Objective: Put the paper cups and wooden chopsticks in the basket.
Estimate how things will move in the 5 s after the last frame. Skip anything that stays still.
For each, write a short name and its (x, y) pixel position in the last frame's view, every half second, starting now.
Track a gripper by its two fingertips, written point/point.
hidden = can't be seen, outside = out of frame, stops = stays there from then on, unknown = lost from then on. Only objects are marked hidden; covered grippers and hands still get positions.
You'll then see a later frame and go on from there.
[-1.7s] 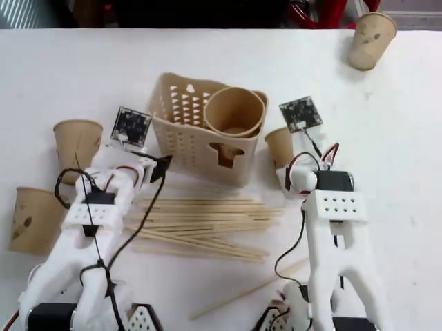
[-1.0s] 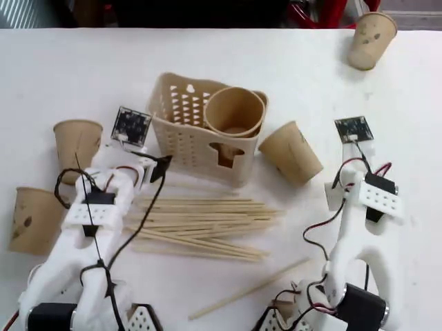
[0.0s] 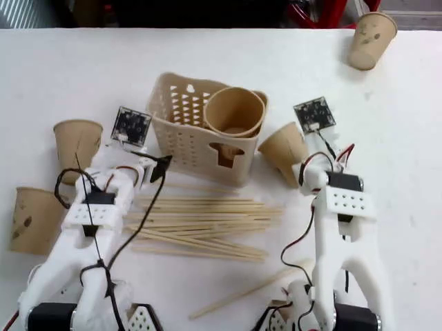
brown paper cup: (289, 154) (299, 160) (310, 166) (320, 171) (322, 164) (305, 125) (266, 85) (245, 91) (235, 99) (237, 107) (233, 110)
left gripper: (120, 164)/(170, 159) (120, 164)/(170, 159) (120, 164)/(170, 159) (120, 164)/(170, 159) (120, 164)/(170, 159) (120, 164)/(170, 159) (120, 164)/(170, 159) (120, 164)/(170, 159) (120, 164)/(170, 159) (120, 164)/(170, 159) (91, 156)/(144, 146)
right gripper: (304, 174)/(315, 171) (320, 169)/(335, 168) (336, 164)/(355, 165) (352, 159)/(374, 161) (340, 158)/(354, 160) (328, 118)/(338, 119) (294, 79)/(307, 79) (271, 86)/(282, 85) (256, 91)/(272, 88) (241, 79)/(271, 78) (258, 89)/(292, 90)

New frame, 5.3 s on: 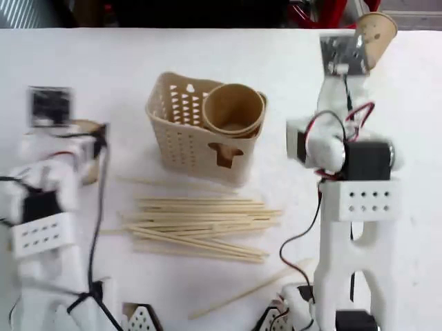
brown paper cup: (37, 221) (37, 221) (37, 221) (37, 221) (37, 221) (36, 221) (34, 221) (33, 221) (32, 225) (14, 224) (14, 150)
left gripper: (47, 143)/(106, 128) (6, 169)/(57, 164) (17, 172)/(71, 156) (18, 172)/(72, 156) (23, 179)/(78, 163) (12, 190)/(65, 173) (9, 195)/(48, 184) (22, 203)/(58, 199) (23, 212)/(55, 214) (25, 218)/(35, 215) (33, 149)/(42, 147)
right gripper: (311, 131)/(340, 131) (305, 210)/(323, 204) (297, 224)/(309, 219) (294, 226)/(305, 221) (289, 223)/(300, 219) stops

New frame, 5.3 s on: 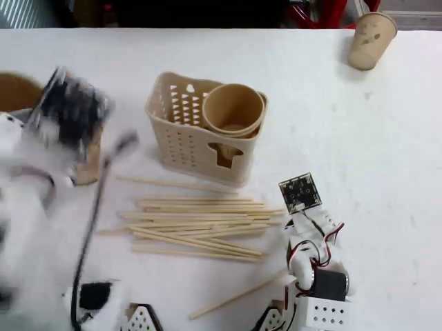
brown paper cup: (14, 105) (199, 56) (226, 76) (231, 95) (233, 107) stops
brown paper cup: (78, 152) (78, 152) (78, 152) hidden hidden (78, 152) (78, 152) (78, 152) (55, 126) (92, 99) (169, 71)
left gripper: (38, 107)/(47, 106) (227, 68)/(234, 72) (250, 91)/(258, 95) (161, 79)/(185, 81) (92, 79)/(129, 74) (69, 98)/(108, 88) (68, 118)/(107, 115) (68, 138)/(105, 143) (58, 119)/(74, 120) (103, 100)/(111, 100) (185, 80)/(192, 82)

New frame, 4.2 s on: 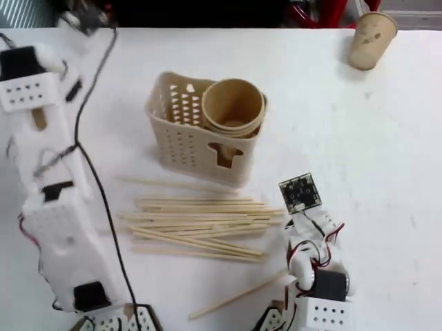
brown paper cup: (46, 116) (123, 88) (200, 60) (231, 61) (233, 81) (234, 101) (235, 105) stops
left gripper: (54, 112)/(62, 110) (136, 92)/(143, 93) (217, 71)/(224, 75) (248, 75)/(255, 78) (245, 93)/(253, 96) (242, 112)/(250, 114) (231, 102)/(253, 112) (110, 83)/(137, 92) (45, 132)/(68, 135) (45, 162)/(66, 165) (46, 156)/(67, 157)
right gripper: (289, 223)/(300, 219) (289, 223)/(300, 219) (289, 223)/(300, 219) (289, 223)/(300, 219) (289, 223)/(300, 219) (289, 223)/(300, 219) (289, 223)/(300, 219) (289, 224)/(299, 220) (293, 221)/(303, 217) (270, 220)/(282, 210) (221, 227)/(231, 207)

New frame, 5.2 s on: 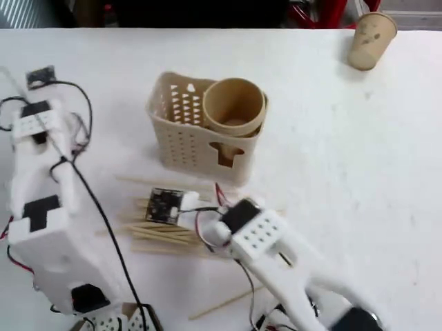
wooden chopstick: (210, 214) (207, 213) (204, 212) (203, 211) (203, 211) (203, 210) (204, 209) (206, 208) (206, 208) (206, 207) (207, 204)
right gripper: (200, 230)/(209, 205) (201, 225)/(210, 200) (201, 219)/(211, 195) (200, 217)/(210, 195) (198, 218)/(208, 198) (197, 219)/(207, 200) (200, 217)/(209, 199) (202, 214)/(210, 197) (201, 214)/(209, 197) (199, 215)/(208, 197) (200, 210)/(208, 195)

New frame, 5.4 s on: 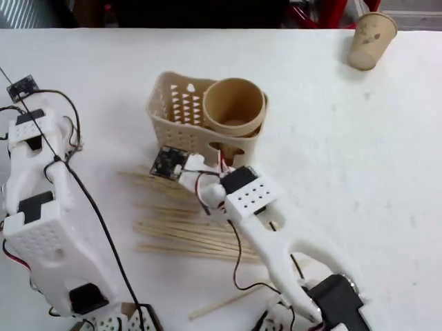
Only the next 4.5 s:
wooden chopstick: (209, 201) (213, 202) (213, 207) (212, 207) (209, 201) hidden hidden (198, 146) (162, 67) (152, 61)
right gripper: (202, 204)/(209, 192) (201, 211)/(208, 198) (198, 217)/(206, 200) (198, 214)/(205, 199) (200, 202)/(204, 195) (200, 193)/(204, 186) (200, 183)/(204, 177) (178, 139)/(183, 132) (147, 59)/(157, 51) (139, 55)/(149, 48)

